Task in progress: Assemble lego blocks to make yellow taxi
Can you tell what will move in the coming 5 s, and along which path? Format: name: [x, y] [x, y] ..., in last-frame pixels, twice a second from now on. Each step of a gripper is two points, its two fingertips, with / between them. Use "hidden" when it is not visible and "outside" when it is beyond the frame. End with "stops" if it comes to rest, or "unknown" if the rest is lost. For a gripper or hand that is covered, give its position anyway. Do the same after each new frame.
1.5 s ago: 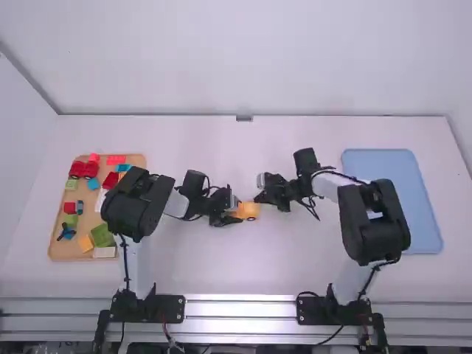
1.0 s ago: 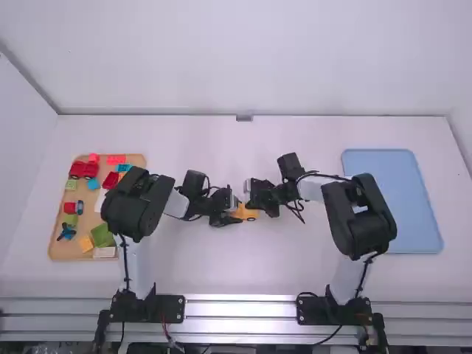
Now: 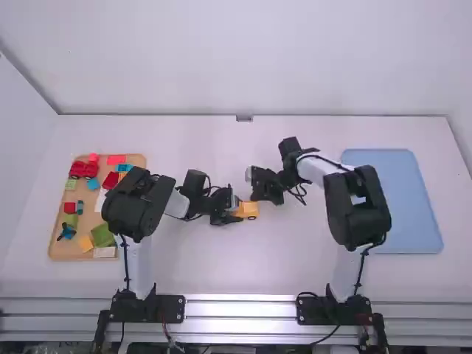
large green lego piece: [103, 235] hidden hidden hidden hidden hidden [103, 235] [103, 235] [105, 235] [110, 235] [114, 234]
cyan lego brick: hidden hidden hidden [127, 232] [127, 232] [127, 232] [127, 232] [127, 232] [127, 231] [128, 228] [128, 222]
robot's left gripper: [242, 203]/[242, 219] [242, 198]/[242, 213] [241, 194]/[241, 220] [206, 162]/[219, 186] [148, 170]/[181, 174] [62, 223]/[90, 194] [41, 253]/[58, 219] [57, 249]/[79, 222] [77, 252]/[92, 235] [81, 252]/[93, 240] [86, 251]/[97, 241]
robot's right gripper: [252, 199]/[252, 199] [256, 180]/[262, 152] [256, 183]/[265, 158] [256, 180]/[265, 154] [255, 177]/[265, 151] [256, 175]/[266, 148] [257, 172]/[267, 145] [257, 169]/[268, 142] [256, 167]/[267, 140] [256, 165]/[267, 138] [252, 165]/[262, 138]

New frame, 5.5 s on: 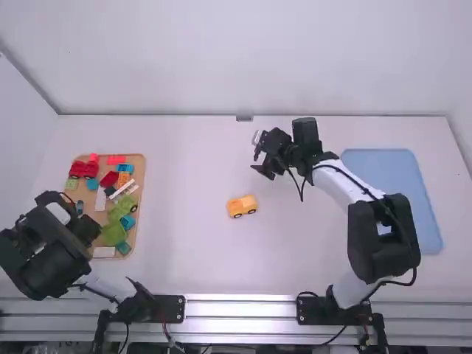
yellow lego brick: hidden hidden [203, 150] [223, 153] [233, 155] [236, 152] [240, 142] hidden [215, 191] [213, 204] hidden
robot's left gripper: [88, 245]/[95, 238] [88, 211]/[96, 205] [186, 152]/[193, 157] [229, 151]/[231, 160] [237, 155]/[238, 165] [236, 149]/[239, 170] [216, 155]/[234, 169] [181, 139]/[209, 147] [123, 166]/[160, 163] [108, 182]/[147, 176] [110, 183]/[149, 177]
robot's right gripper: [252, 165]/[262, 138] [247, 154]/[261, 128] [238, 154]/[246, 126] [240, 169]/[237, 141] [233, 164]/[231, 149] [233, 160]/[232, 151] [244, 140]/[250, 134] [252, 155]/[258, 150] [214, 178]/[216, 171] [207, 211]/[207, 203] [206, 216]/[206, 201]

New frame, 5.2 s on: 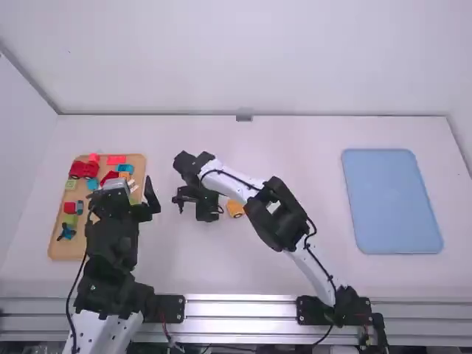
robot's left gripper: [110, 184]/[149, 178] [125, 173]/[161, 170] [168, 169]/[197, 180] [199, 181]/[213, 205] [206, 197]/[215, 219] [209, 202]/[214, 214] [209, 202]/[214, 213] [208, 204]/[213, 214] [201, 203]/[208, 207] [198, 209]/[205, 206] [209, 216]/[210, 208]
robot's right gripper: [212, 219]/[212, 194] [212, 155]/[221, 128] [245, 161]/[268, 140] [277, 159]/[305, 144] [285, 157]/[313, 144] stops

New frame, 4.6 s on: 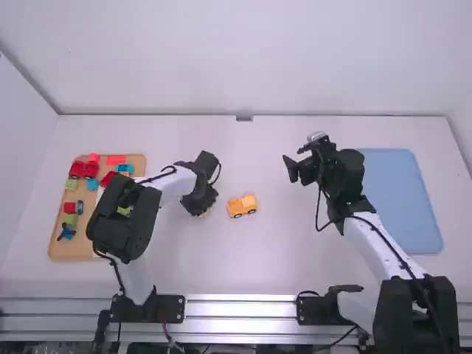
robot's left gripper: [200, 211]/[206, 206] [209, 215]/[210, 208] [207, 224]/[206, 198] [188, 196]/[202, 170] [181, 157]/[212, 159] [190, 144]/[207, 170] [201, 171]/[202, 198] [204, 189]/[205, 216] [206, 196]/[211, 223] [208, 204]/[212, 222] [209, 210]/[211, 222]

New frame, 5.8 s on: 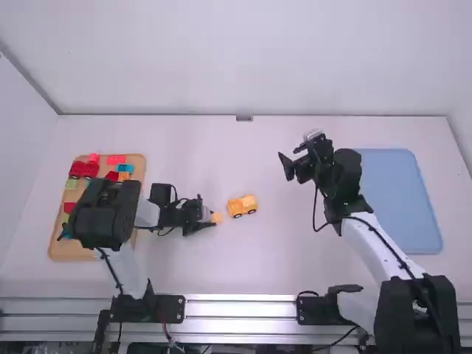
yellow lego brick: [215, 218] [219, 209] [226, 203] [230, 203] [229, 202] [231, 204] [232, 201] stops
robot's left gripper: [215, 215]/[216, 224] [216, 206]/[217, 214] [228, 202]/[229, 210] [227, 200]/[229, 208] [227, 200]/[229, 207] [229, 203]/[231, 210] [230, 201]/[232, 208] stops
robot's right gripper: [279, 153]/[307, 138] [273, 173]/[296, 152] [261, 203]/[265, 176] [253, 210]/[247, 184] [247, 216]/[240, 192] [245, 215]/[240, 197] [242, 213]/[241, 198] stops

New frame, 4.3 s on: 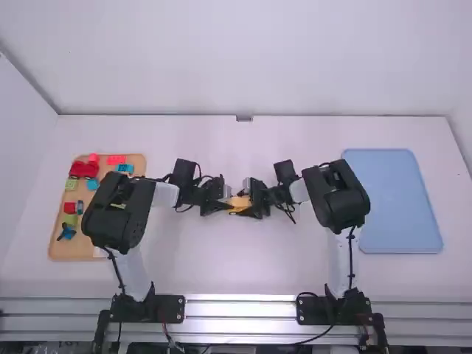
robot's left gripper: [233, 199]/[233, 207] [233, 198]/[234, 206] [233, 194]/[234, 211] [228, 191]/[229, 198] [239, 207]/[239, 207] [237, 207]/[237, 207] [239, 203]/[239, 203] [240, 202]/[240, 202] [235, 187]/[235, 187] [225, 160]/[231, 186] [188, 150]/[203, 165]
robot's right gripper: [238, 213]/[238, 197] [239, 212]/[238, 198] [239, 212]/[239, 197] [239, 212]/[239, 197] [239, 212]/[239, 197] [239, 212]/[239, 197] [239, 212]/[239, 197] [240, 211]/[240, 197] [239, 212]/[239, 197] [241, 216]/[241, 194] [255, 198]/[262, 173]

